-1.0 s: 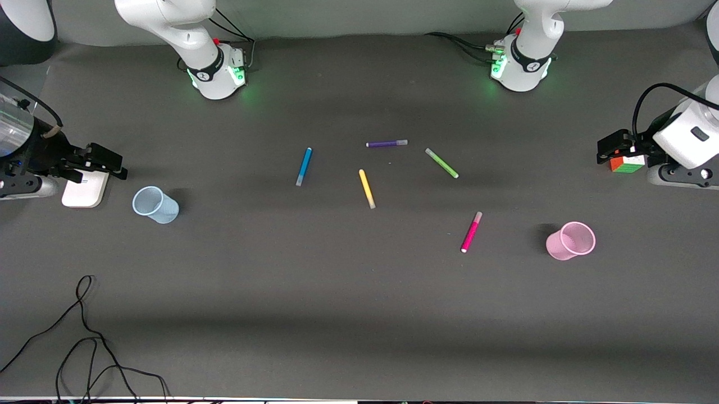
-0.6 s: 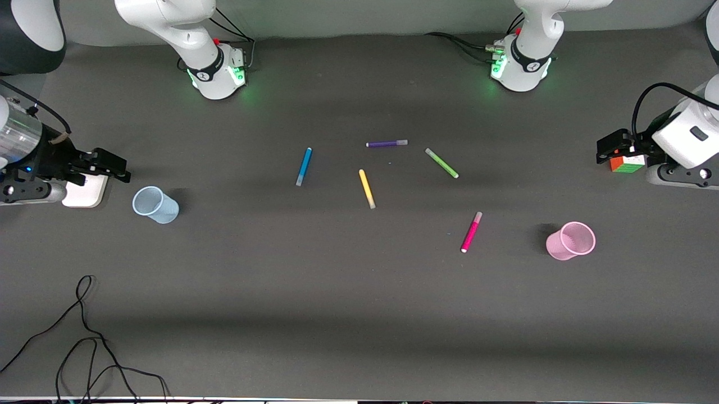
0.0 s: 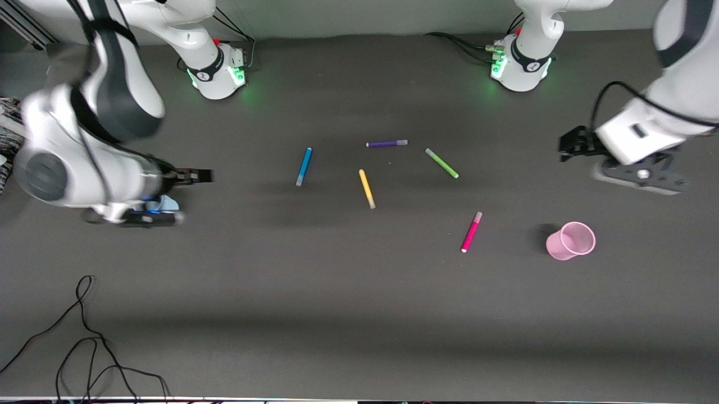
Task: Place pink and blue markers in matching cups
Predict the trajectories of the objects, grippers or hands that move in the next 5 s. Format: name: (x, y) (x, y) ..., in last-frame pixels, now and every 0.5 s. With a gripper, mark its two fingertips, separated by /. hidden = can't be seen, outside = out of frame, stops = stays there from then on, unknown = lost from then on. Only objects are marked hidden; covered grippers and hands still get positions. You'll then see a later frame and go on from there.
blue marker: (303, 166) (303, 166) (303, 166) (303, 166) (304, 166) (300, 165) (282, 161) (261, 158) (212, 166) (163, 175) (141, 183)
pink marker: (471, 232) (471, 232) (471, 232) (471, 232) (471, 232) (475, 232) (491, 233) (508, 233) (545, 227) (581, 221) (583, 226)
robot's left gripper: (565, 158)/(611, 168) (496, 171)/(536, 188) (478, 193)/(511, 207) (461, 202)/(489, 215) (460, 208)/(486, 221) (468, 217)/(482, 223) (474, 218)/(479, 220) (511, 212)/(517, 214) (584, 193)/(591, 195) (597, 194)/(603, 196) (585, 204)/(591, 205)
robot's right gripper: (173, 177)/(208, 176) (251, 171)/(280, 179) (276, 176)/(302, 185) (282, 172)/(307, 180) (289, 173)/(308, 180) (298, 175)/(302, 177) (295, 173)/(300, 175) (250, 169)/(255, 170) (171, 170)/(178, 170) (137, 186)/(144, 185) (131, 187)/(137, 185)

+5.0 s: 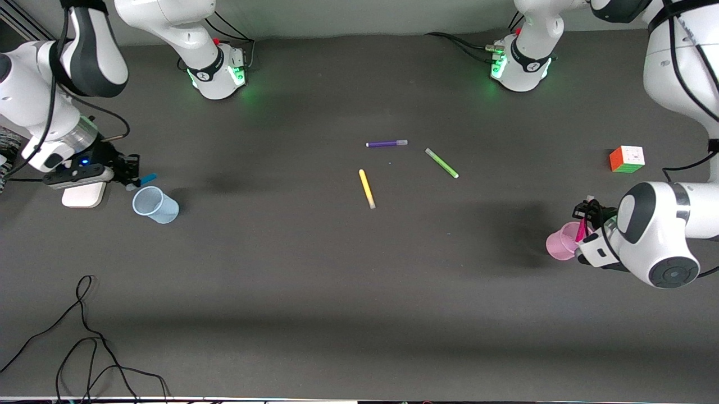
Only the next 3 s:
blue marker: (142, 182) (128, 205) (137, 208) (152, 207) stops
pink marker: (583, 226) (574, 234) stops
robot's left gripper: (585, 204)/(592, 205) (579, 205)/(594, 207) (583, 213)/(620, 219) (601, 212)/(643, 214) (608, 194)/(654, 195) (612, 181)/(658, 182) (604, 171)/(650, 172)
robot's right gripper: (132, 186)/(138, 185) (120, 210)/(126, 209) (129, 211)/(135, 210) (126, 211)/(147, 206) (100, 208)/(134, 201) (69, 193)/(108, 191) (66, 161)/(106, 161)

